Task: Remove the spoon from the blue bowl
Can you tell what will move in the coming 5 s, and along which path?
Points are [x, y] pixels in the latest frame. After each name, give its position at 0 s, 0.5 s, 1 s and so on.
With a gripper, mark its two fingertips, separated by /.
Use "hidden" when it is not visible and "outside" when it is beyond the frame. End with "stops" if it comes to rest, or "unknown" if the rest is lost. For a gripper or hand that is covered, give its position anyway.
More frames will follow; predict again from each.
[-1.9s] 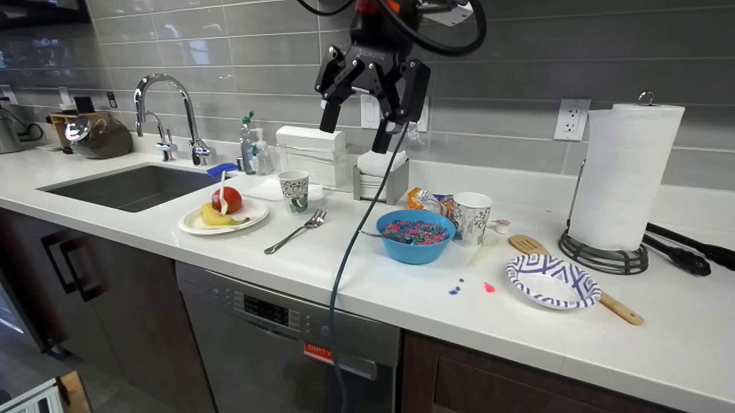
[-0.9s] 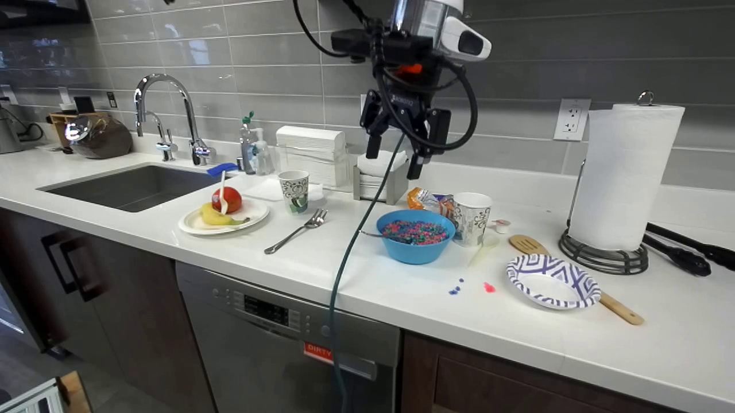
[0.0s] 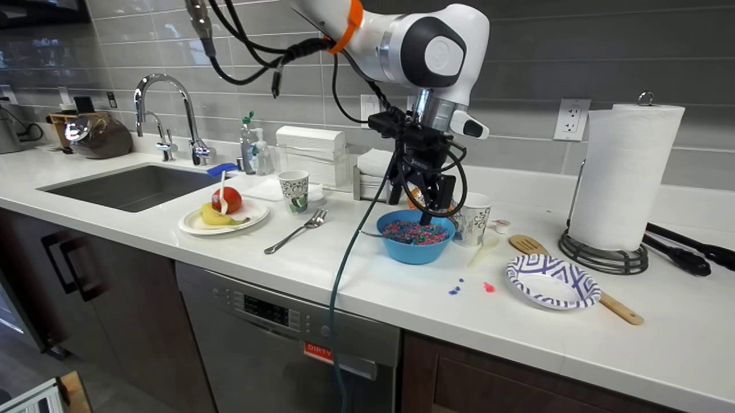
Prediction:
gripper: [424, 226]/[394, 207] [425, 234]/[398, 215] [426, 233]/[399, 215] [423, 237]/[396, 219] [412, 237]/[397, 227] [410, 237]/[400, 231] [409, 243]/[400, 237] [406, 246]/[397, 241] [404, 244]/[401, 242] [403, 241]/[399, 239] [399, 237]/[396, 234]

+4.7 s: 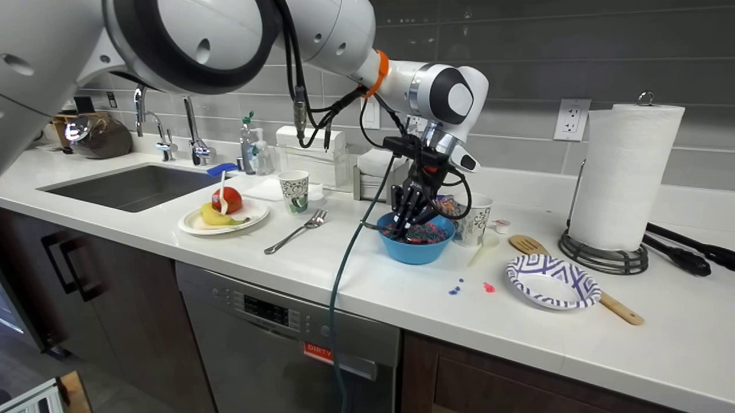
metal spoon: [397, 232] [394, 227] [389, 218] [388, 211] [385, 208] [385, 209] [383, 206] [388, 208] [398, 214] stops
gripper: [401, 239]/[398, 237] [397, 235]/[393, 232] [394, 226]/[390, 223] [387, 217]/[384, 213] [392, 214]/[389, 210] [393, 213]/[391, 209] [391, 212]/[389, 207] [397, 215]/[395, 211] [407, 222]/[405, 218] stops

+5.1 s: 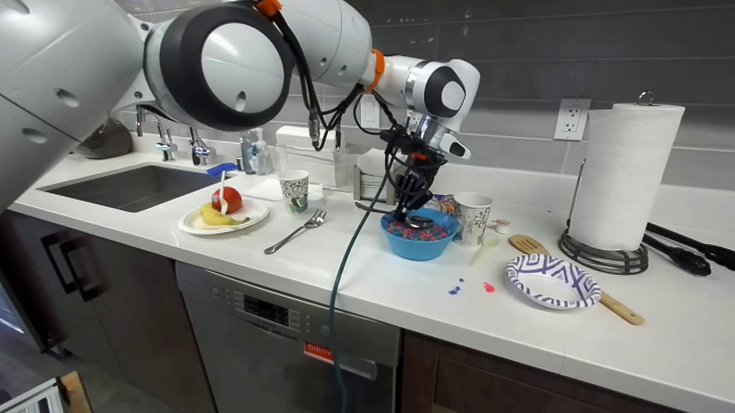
metal spoon: [396, 216] [395, 216] [392, 215] [387, 216] [383, 212] [379, 208] [360, 212] [341, 215] [328, 207] [335, 205] [343, 225]
gripper: [401, 223]/[399, 221] [399, 223]/[398, 222] [396, 223]/[394, 222] [396, 221]/[394, 220] [395, 212]/[392, 213] [387, 205]/[384, 206] [371, 207]/[367, 208] [349, 217]/[345, 217] [332, 209]/[328, 208] [340, 203]/[336, 202] [349, 230]/[345, 229]

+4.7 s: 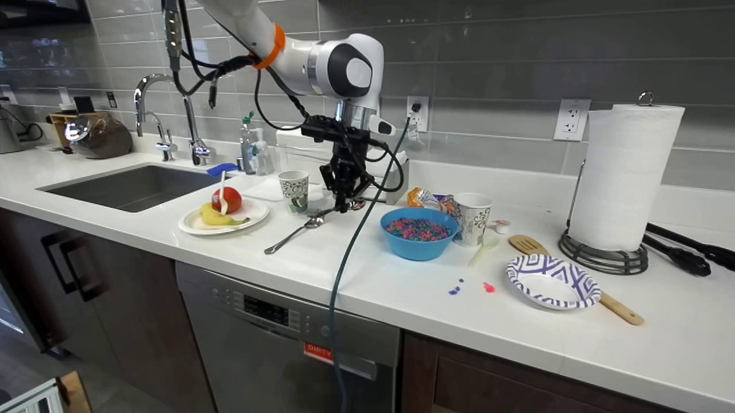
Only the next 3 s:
metal spoon: [339, 209] [345, 232] [348, 234] stops
gripper: [344, 212]/[340, 211] [351, 237]/[347, 236] [355, 237]/[351, 237] [356, 237]/[352, 236] [363, 237]/[346, 235] [354, 205]/[321, 203] [339, 170]/[305, 164]

